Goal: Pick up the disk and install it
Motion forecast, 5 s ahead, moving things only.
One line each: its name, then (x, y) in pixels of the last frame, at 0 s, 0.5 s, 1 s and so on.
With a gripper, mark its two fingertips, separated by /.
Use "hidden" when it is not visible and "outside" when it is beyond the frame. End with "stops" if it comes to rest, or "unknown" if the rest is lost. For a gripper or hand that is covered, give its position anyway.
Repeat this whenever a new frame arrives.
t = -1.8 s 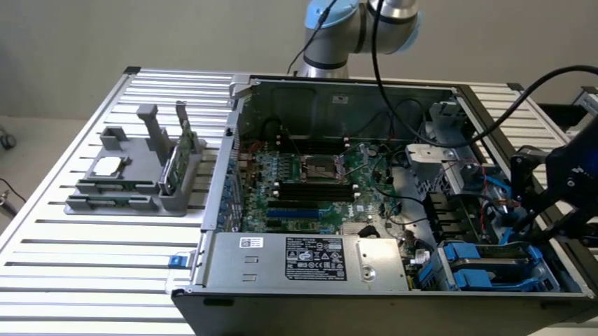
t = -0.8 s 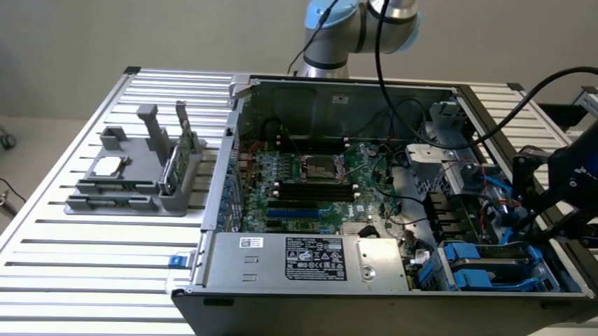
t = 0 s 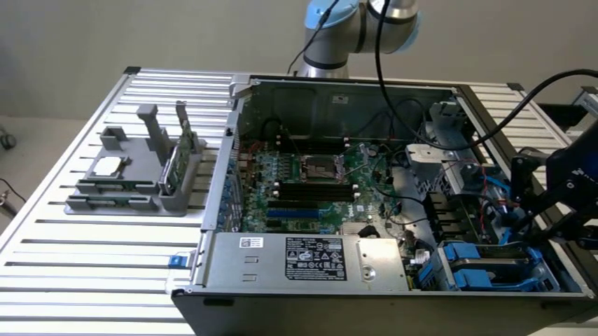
gripper: (526, 245)/(510, 233) (525, 245)/(509, 232) (521, 241)/(512, 235) (518, 239)/(513, 235) (516, 238)/(512, 234) (514, 233)/(509, 229) (511, 228)/(507, 224) (507, 229)/(503, 225) (501, 230)/(496, 226) stops

